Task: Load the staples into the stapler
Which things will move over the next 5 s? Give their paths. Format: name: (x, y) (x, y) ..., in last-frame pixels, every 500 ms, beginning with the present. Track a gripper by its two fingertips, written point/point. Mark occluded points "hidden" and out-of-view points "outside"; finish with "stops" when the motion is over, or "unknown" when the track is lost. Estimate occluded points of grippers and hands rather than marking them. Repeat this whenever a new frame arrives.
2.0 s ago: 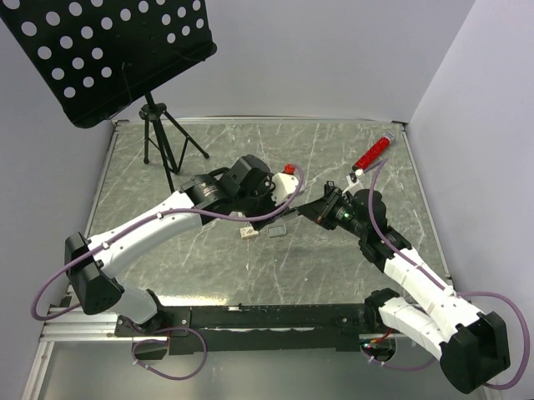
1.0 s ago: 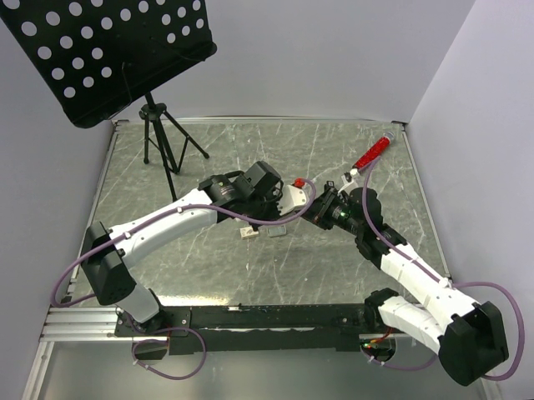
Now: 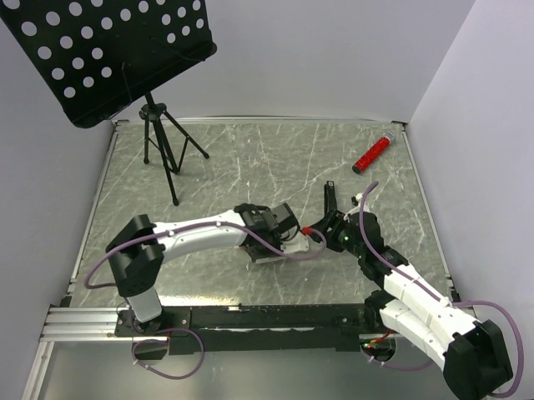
white stapler: (267, 258) (264, 261) (262, 263) (262, 263) (262, 263) (262, 263) (259, 262) (250, 256) (245, 250) stops
robot's left gripper: (258, 254)/(258, 254) (258, 263)/(258, 265) (263, 252)/(263, 267) (249, 199)/(265, 226) (173, 184)/(203, 188) (154, 184)/(186, 181) (155, 183)/(187, 180) (151, 184)/(183, 179) (149, 184)/(181, 179) (147, 184)/(180, 179) (143, 184)/(175, 177)
robot's right gripper: (306, 229)/(318, 235) (310, 230)/(324, 235) (311, 232)/(328, 236) (304, 231)/(325, 227) (271, 258)/(285, 240) (263, 272)/(271, 255) (261, 271)/(265, 264) (247, 261)/(254, 256) (238, 256)/(254, 246) (241, 252)/(265, 239) (265, 226)/(292, 222)

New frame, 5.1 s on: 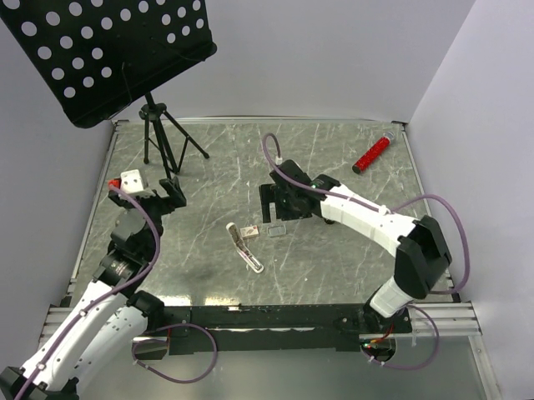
robot's right gripper: (265, 220)/(292, 217) (269, 226)/(285, 223) (278, 227)/(282, 226) (279, 228)/(282, 227) (280, 229)/(283, 228) (282, 228)/(284, 228) (281, 229)/(284, 228) (280, 229)/(284, 228) (281, 229)/(285, 228) (284, 229)/(286, 228) (274, 230)/(276, 229)

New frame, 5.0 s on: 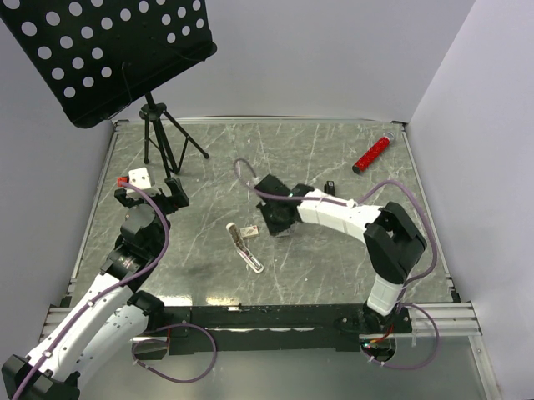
robot's right gripper: (272, 233)/(274, 232) (255, 254)/(257, 253) (248, 255)/(250, 253) (248, 254)/(250, 253) (249, 255)/(251, 254) (249, 256)/(251, 254) (250, 256)/(251, 254) (249, 257)/(253, 253) (248, 257)/(254, 251) (248, 252)/(254, 247) (247, 252)/(252, 248)

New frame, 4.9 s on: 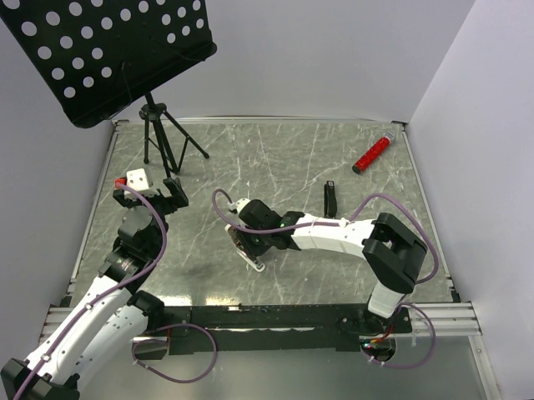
silver staple strip: hidden hidden hidden hidden (251, 248) (274, 258) stops
robot's right gripper: (247, 252)/(252, 248) (248, 253)/(252, 250) (248, 253)/(251, 251) (248, 254)/(249, 254) (249, 241)/(249, 241) (272, 253)/(273, 253) (272, 255)/(273, 255) (271, 252)/(276, 252) (276, 246)/(290, 244) (269, 251)/(284, 246) (267, 258)/(278, 253)

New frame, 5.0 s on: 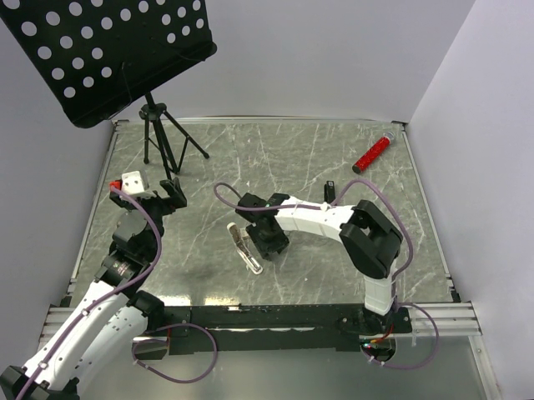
silver staple strip: (275, 262) (275, 262) (274, 262) (273, 257) (259, 245) hidden hidden hidden hidden hidden hidden
robot's right gripper: (268, 258)/(278, 252) (269, 261)/(277, 256) (270, 261)/(273, 258) (270, 254)/(273, 253) (251, 244)/(254, 242) (243, 248)/(246, 246) (248, 252)/(251, 251) stops

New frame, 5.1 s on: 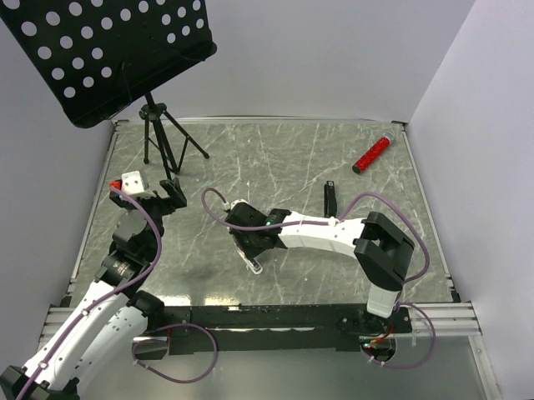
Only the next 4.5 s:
robot's right gripper: (247, 254)/(249, 252) (248, 255)/(250, 254) (248, 256)/(251, 254) (247, 256)/(252, 254) (245, 258)/(254, 252) (248, 252)/(257, 246) (248, 252)/(257, 246) (249, 255)/(258, 249) (252, 257)/(261, 252) (253, 258)/(263, 252)

